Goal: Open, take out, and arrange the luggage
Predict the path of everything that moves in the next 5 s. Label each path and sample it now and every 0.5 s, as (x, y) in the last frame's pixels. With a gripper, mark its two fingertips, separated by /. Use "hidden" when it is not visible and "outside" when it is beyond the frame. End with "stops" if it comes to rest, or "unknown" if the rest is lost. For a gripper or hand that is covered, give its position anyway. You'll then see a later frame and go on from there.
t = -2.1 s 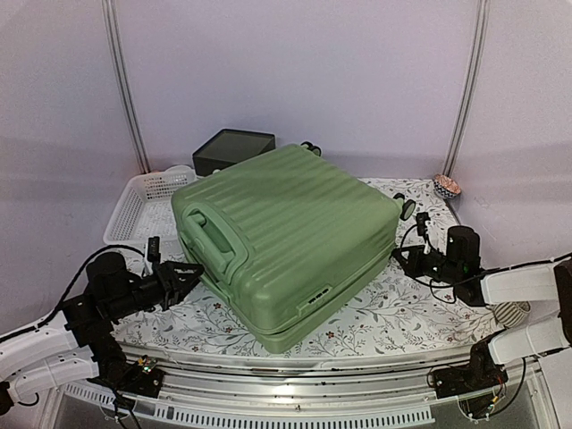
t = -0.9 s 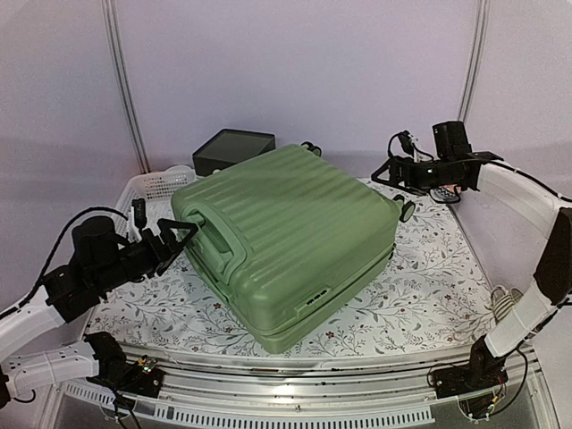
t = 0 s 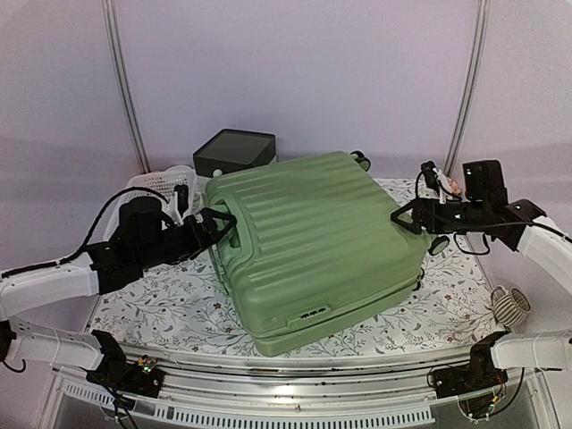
green hard-shell suitcase: (316, 249) (360, 247) (364, 235) (366, 230) (366, 230) (362, 224) (360, 209) (360, 199) (360, 199) (359, 200) (356, 202)
robot's left gripper: (218, 238)/(238, 223) (269, 217)/(293, 205) (288, 188)/(310, 177) (258, 194)/(286, 199) (274, 291)/(282, 304) (292, 270)/(303, 277) (279, 211)/(300, 215) (284, 238)/(303, 250) (288, 265)/(306, 279) (288, 263)/(306, 278) (282, 267)/(300, 282)
robot's right gripper: (391, 219)/(411, 220) (425, 223)/(454, 234) (427, 224)/(456, 237) (426, 223)/(455, 235) (423, 221)/(452, 233) (421, 223)/(448, 233) (371, 261)/(390, 263) (374, 260)/(397, 260) (381, 259)/(402, 255) (343, 265)/(366, 257) (326, 264)/(351, 251)

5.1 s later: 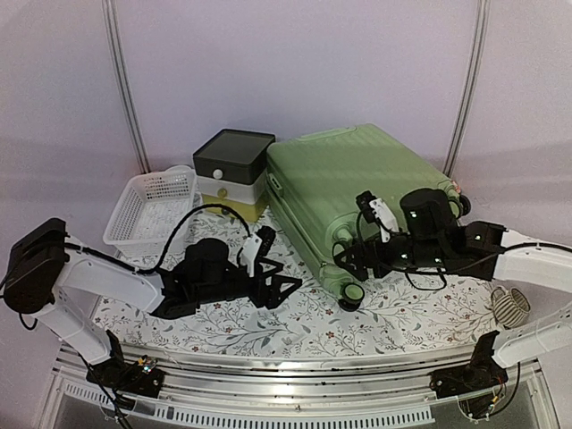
robot's left gripper: (283, 267)/(301, 283) (296, 278)/(314, 293) (307, 279)/(322, 289) (307, 273)/(322, 283) (307, 276)/(321, 285) (308, 272)/(322, 281) (308, 277)/(321, 286) (306, 273)/(318, 280) (307, 267)/(319, 275) (307, 264)/(322, 274) (312, 268)/(320, 274)
robot's right gripper: (334, 261)/(359, 248) (368, 263)/(389, 258) (366, 261)/(383, 258) (341, 250)/(358, 245) (356, 245)/(374, 240) (361, 257)/(380, 253) (353, 262)/(377, 256) (353, 263)/(376, 258) (359, 253)/(382, 248) (364, 250)/(387, 246) (364, 251)/(387, 248)

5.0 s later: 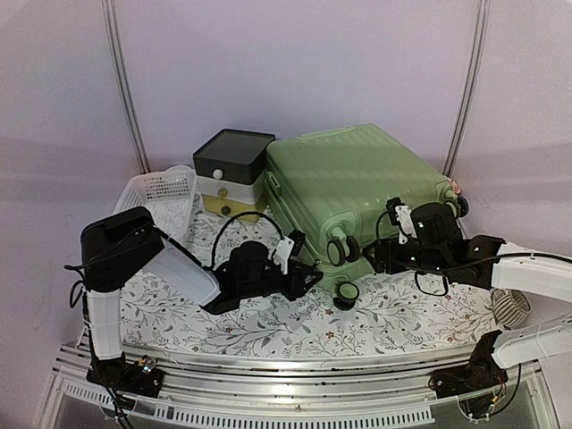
robot's left gripper: (312, 268)/(320, 274) (310, 266)/(321, 274) (315, 270)/(318, 271) (320, 273)/(321, 274) (328, 279)/(328, 279) (337, 282)/(337, 282) (341, 304)/(343, 314) (331, 294)/(337, 304) (328, 286)/(334, 295) (328, 280)/(335, 287) (324, 280)/(331, 285)
robot's right gripper: (364, 251)/(387, 248) (363, 253)/(385, 250) (362, 255)/(384, 252) (354, 262)/(375, 258) (347, 255)/(366, 251) (348, 256)/(364, 254) (352, 264)/(367, 262) (353, 268)/(367, 266) stops

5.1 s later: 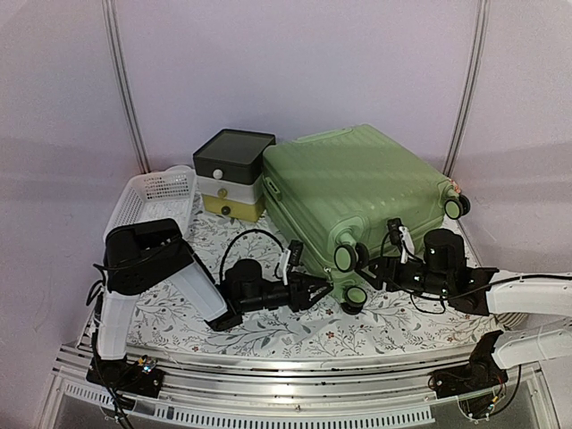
robot's left gripper: (325, 280)/(331, 285) (315, 284)/(322, 290) (312, 279)/(319, 285) (319, 277)/(326, 282) (328, 282)/(328, 282) (332, 283)/(332, 283) (341, 279)/(341, 279) (333, 289)/(337, 295) (309, 268)/(320, 283) (279, 255)/(302, 269) (255, 243)/(280, 253)
robot's right gripper: (356, 268)/(369, 267) (356, 268)/(369, 267) (355, 284)/(367, 284) (356, 285)/(366, 284) (353, 280)/(365, 280) (349, 273)/(359, 271) (341, 273)/(348, 271) (347, 274)/(353, 272) (362, 259)/(371, 255) (363, 268)/(372, 265) (351, 277)/(360, 273)

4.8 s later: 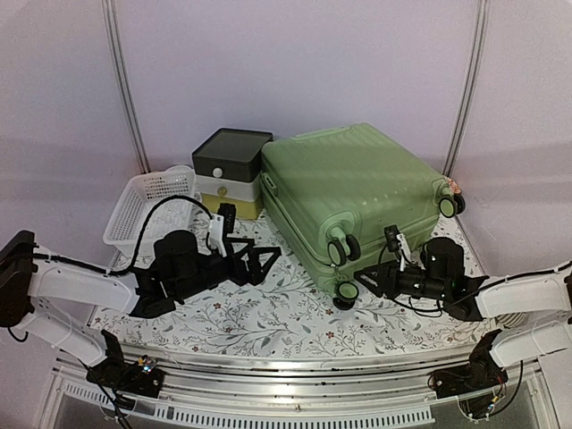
robot's left gripper: (254, 242)/(280, 250) (259, 246)/(282, 258) (263, 244)/(286, 257) (266, 246)/(289, 259) (265, 246)/(288, 260) (266, 244)/(289, 258) (285, 247)/(311, 260) (295, 247)/(323, 258) (288, 247)/(318, 258) (263, 243)/(291, 247) (257, 245)/(285, 247)
robot's right gripper: (355, 275)/(364, 272) (350, 274)/(358, 271) (349, 277)/(356, 274) (341, 281)/(347, 277) (334, 279)/(339, 276) (336, 274)/(337, 274) (360, 267)/(361, 267) (369, 274)/(370, 274) (367, 284)/(377, 279) (368, 280)/(383, 274) (363, 285)/(373, 280)

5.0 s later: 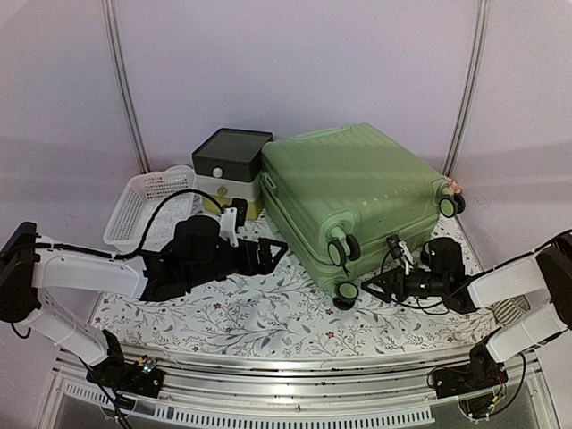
robot's left gripper: (257, 245)/(286, 246) (268, 246)/(296, 250) (271, 238)/(299, 243) (269, 240)/(298, 246) (266, 240)/(295, 246) (268, 244)/(297, 251) (293, 252)/(325, 257) (318, 252)/(355, 244) (337, 255)/(371, 240) (349, 251)/(366, 241) (329, 254)/(345, 246)
robot's right gripper: (363, 285)/(373, 280) (354, 279)/(360, 272) (344, 279)/(349, 274) (342, 275)/(344, 273) (342, 273)/(343, 273) (360, 263)/(360, 263) (369, 260)/(369, 260) (367, 261)/(367, 261) (368, 262)/(368, 261) (369, 262)/(370, 262) (389, 255)/(390, 255)

